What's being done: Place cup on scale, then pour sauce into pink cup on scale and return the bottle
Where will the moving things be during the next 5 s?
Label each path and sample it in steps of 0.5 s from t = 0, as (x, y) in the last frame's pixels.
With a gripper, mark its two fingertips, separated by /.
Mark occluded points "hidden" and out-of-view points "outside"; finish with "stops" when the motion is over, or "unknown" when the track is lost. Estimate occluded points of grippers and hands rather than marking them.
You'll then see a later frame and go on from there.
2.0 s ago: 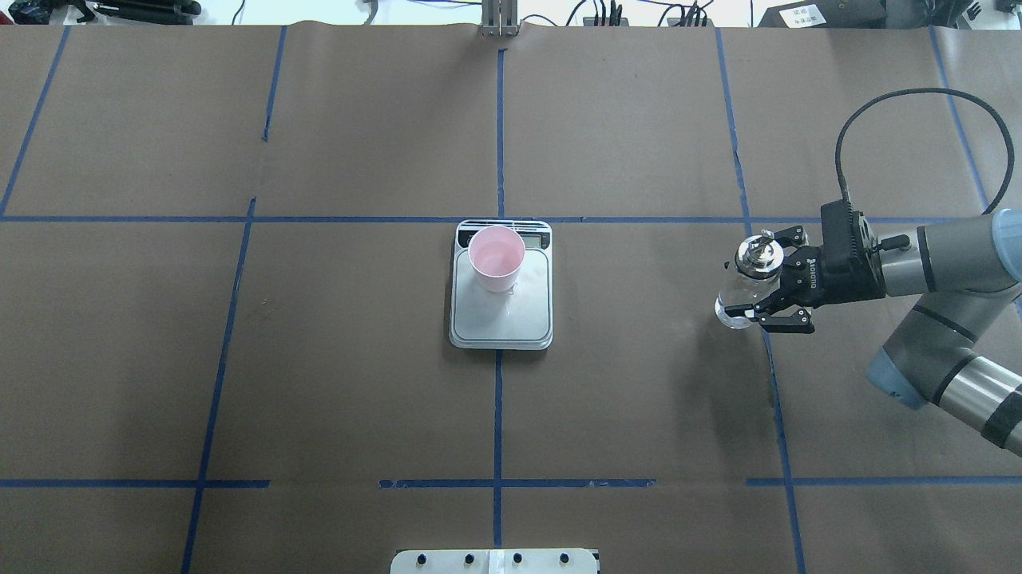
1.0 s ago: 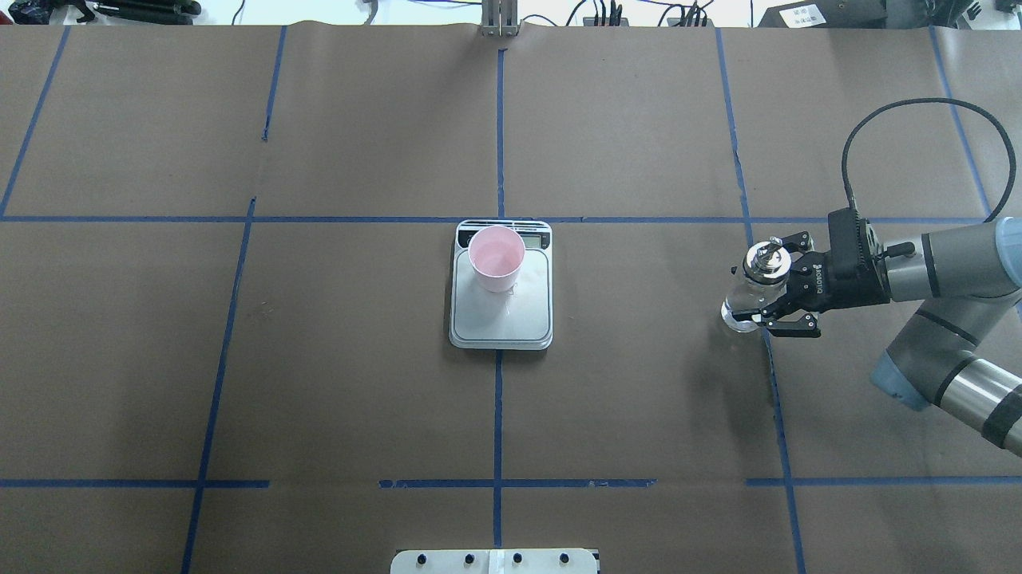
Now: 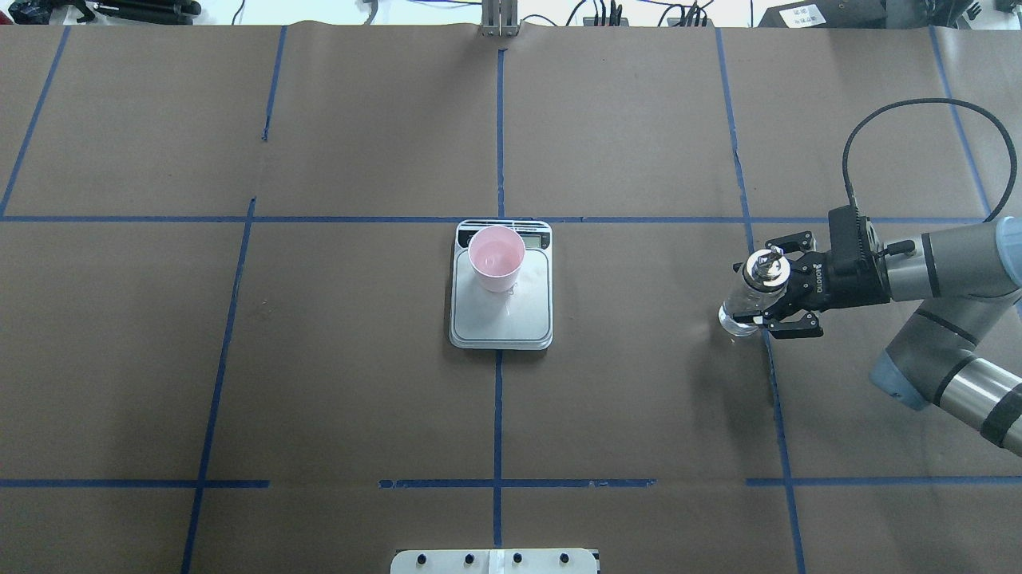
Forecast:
robot's right gripper: (732, 318)/(732, 272) (737, 322)/(737, 268) (755, 330)/(754, 276) (785, 338)/(785, 284) (822, 310)/(829, 260) (859, 242)/(883, 211) (917, 194)/(957, 185) (972, 186)/(1018, 184) outside outside outside

